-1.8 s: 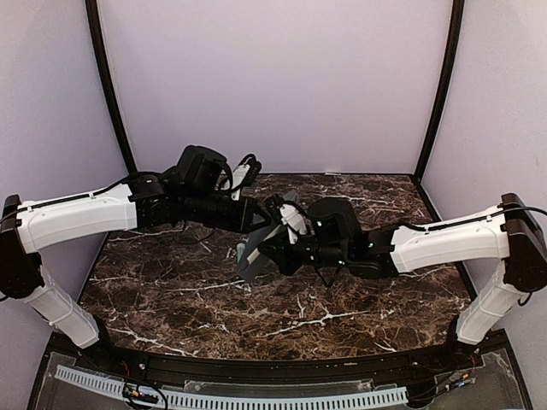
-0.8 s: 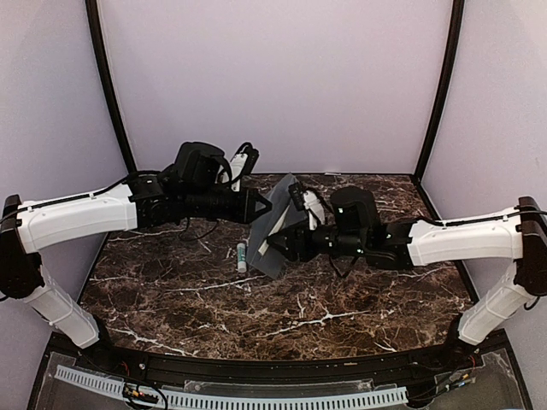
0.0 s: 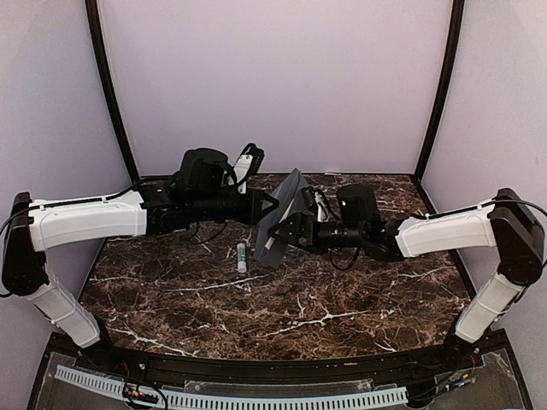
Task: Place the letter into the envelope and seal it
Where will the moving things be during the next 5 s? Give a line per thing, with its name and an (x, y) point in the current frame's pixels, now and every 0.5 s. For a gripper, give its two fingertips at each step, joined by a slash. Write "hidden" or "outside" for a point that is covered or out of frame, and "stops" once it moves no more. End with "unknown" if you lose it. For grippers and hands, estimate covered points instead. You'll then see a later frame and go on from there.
grey envelope: (282, 219) (281, 216) (281, 215) (283, 219) (291, 223) (317, 248) (329, 263) (325, 268) (317, 270) (310, 272) (310, 272)
folded cream letter: (281, 222) (280, 221) (280, 221) (283, 222) (291, 227) (318, 252) (330, 264) hidden hidden hidden hidden
robot's left gripper: (277, 204)/(278, 204) (279, 205)/(279, 205) (279, 205)/(279, 205) (277, 204)/(278, 204) (285, 209)/(285, 209) (316, 233)/(316, 233) (319, 247)/(319, 247) (303, 248)/(304, 248) (288, 254)/(292, 254) (275, 247)/(286, 248) (225, 239)/(258, 244)
robot's right gripper: (270, 232)/(289, 240) (273, 233)/(292, 241) (273, 234)/(292, 242) (281, 232)/(300, 233) (328, 219)/(352, 219) (364, 208)/(389, 213) (369, 215)/(394, 220) (371, 219)/(397, 224) (362, 226)/(389, 230) (349, 237)/(376, 238) (341, 242)/(368, 242)

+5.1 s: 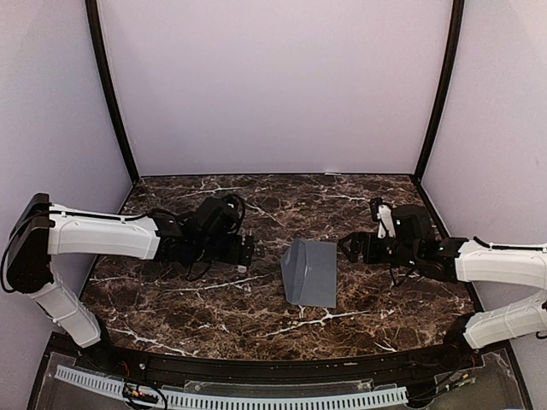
green and white glue stick: (242, 256) (242, 256) hidden hidden hidden (268, 235) (288, 242) (296, 250) (299, 254) (302, 260) (302, 262)
small white glue cap: (242, 267) hidden hidden hidden hidden (258, 247) (273, 253) (279, 259) (282, 261) (283, 265) (282, 267)
robot's left gripper: (219, 242)/(253, 248) (223, 262)/(248, 265) (235, 265)/(253, 267) (238, 267)/(246, 268) (239, 264)/(246, 265) (257, 249)/(262, 253) (272, 254)/(274, 261) (281, 257)/(283, 264) (283, 260)/(284, 267) (285, 265)/(285, 273) (282, 267)/(283, 274)
robot's right gripper: (340, 241)/(368, 241) (341, 242)/(369, 243) (343, 241)/(372, 242) (344, 240)/(372, 241) (341, 237)/(368, 238) (326, 238)/(341, 238) (303, 251)/(312, 248) (294, 260)/(300, 258) (292, 264)/(296, 262) stops

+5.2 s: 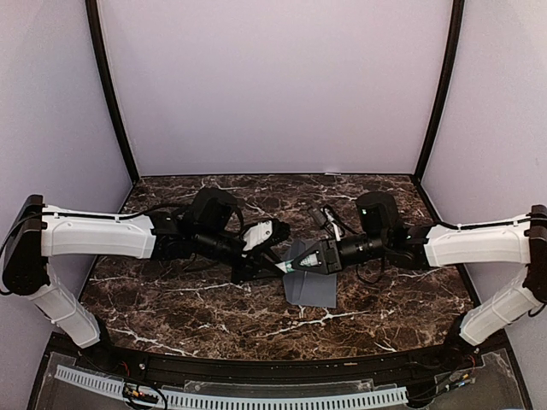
green and white glue stick: (302, 262) (302, 262) (306, 259) (312, 254) (314, 252) stops
small white glue cap: (282, 267) (282, 267) (277, 268) (258, 275) (250, 282) (245, 290) hidden hidden hidden hidden hidden
robot's left gripper: (282, 267)/(282, 274) (282, 267)/(282, 275) (273, 268)/(274, 276) (257, 274)/(259, 281) (247, 283)/(252, 288) (240, 292)/(248, 296) (240, 290)/(252, 298) (236, 287)/(251, 296) (232, 283)/(251, 293) (228, 281)/(249, 292) (232, 266)/(255, 283)
robot's right gripper: (292, 265)/(296, 264) (293, 266)/(295, 265) (303, 258)/(305, 257) (308, 254)/(310, 254) (310, 252)/(313, 251) stops

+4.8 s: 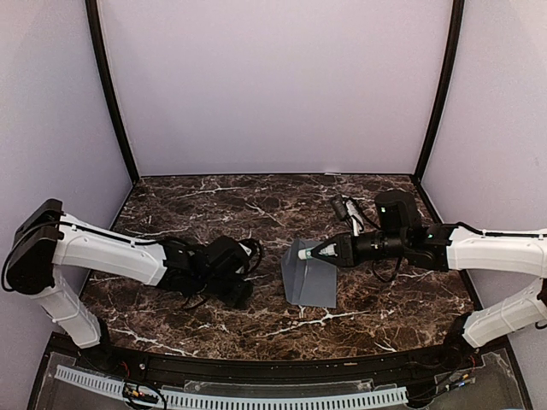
green and white glue stick: (317, 252) (318, 252) (316, 254) (312, 256) (311, 254) (311, 251) (309, 245) (306, 241) (307, 241) (306, 239) (303, 232)
robot's left gripper: (230, 278)/(251, 292) (241, 246)/(265, 274) (270, 245)/(279, 282) (304, 251)/(307, 277) (308, 257)/(309, 266) (309, 257)/(310, 267) (302, 243)/(305, 252) (306, 247)/(308, 256) (307, 249)/(308, 257) (306, 249)/(308, 257) (302, 236)/(306, 243)
robot's right gripper: (313, 252)/(317, 251) (314, 252)/(317, 251) (311, 255)/(315, 255) (305, 260)/(309, 259) (305, 261)/(308, 260) (302, 249)/(314, 245) (320, 229)/(327, 220) (318, 235)/(320, 228) (315, 238)/(316, 233) (314, 235)/(315, 232) (309, 222)/(312, 222)

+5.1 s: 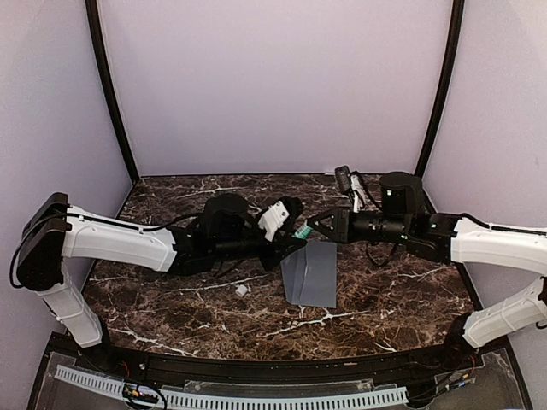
green and white glue stick: (303, 231) (302, 231) (305, 237) (302, 242) (304, 245) (308, 245) (308, 246) (308, 244) (308, 240) (301, 229) (307, 236)
robot's left gripper: (301, 235)/(305, 243) (298, 234)/(303, 242) (303, 241)/(307, 249) (300, 248)/(302, 256) (304, 255)/(304, 262) (308, 255)/(309, 262) (309, 257)/(309, 264) (308, 256)/(309, 263) (309, 251)/(310, 258) (299, 231)/(304, 237) (300, 236)/(305, 243)
robot's right gripper: (308, 222)/(312, 222) (307, 222)/(310, 223) (307, 223)/(321, 219) (316, 239)/(324, 224) (318, 241)/(320, 223) (312, 244)/(312, 236) (310, 242)/(310, 232) (306, 241)/(306, 234) (304, 240)/(305, 235) (296, 218)/(300, 219) (293, 220)/(302, 221)

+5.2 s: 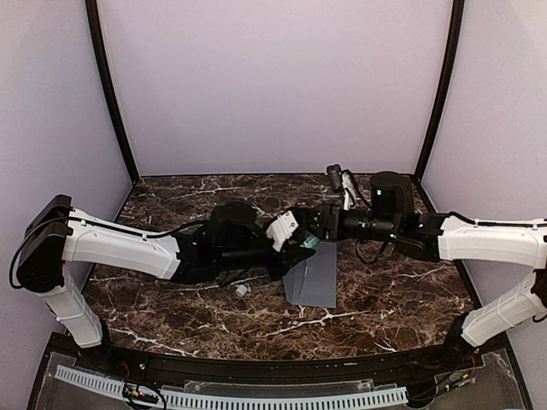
green and white glue stick: (311, 242) (312, 242) (311, 246) (311, 247) (312, 249) (311, 250) (311, 251) (311, 252) (316, 251) (335, 246) (354, 242)
robot's left gripper: (308, 242)/(312, 250) (311, 249)/(313, 257) (306, 252)/(307, 261) (305, 252)/(306, 261) (305, 252)/(307, 261) (306, 253)/(308, 262) (306, 254)/(307, 263) (305, 255)/(307, 264) (306, 248)/(309, 267) (290, 231)/(303, 262) (280, 225)/(294, 237)
robot's right gripper: (295, 219)/(306, 219) (312, 236)/(321, 233) (310, 252)/(318, 250) (303, 250)/(310, 249) (303, 251)/(309, 250) (301, 251)/(308, 251) (302, 255)/(309, 254) (303, 255)/(307, 254) (310, 254)/(314, 254) (340, 241)/(346, 240) (352, 241)/(358, 240)

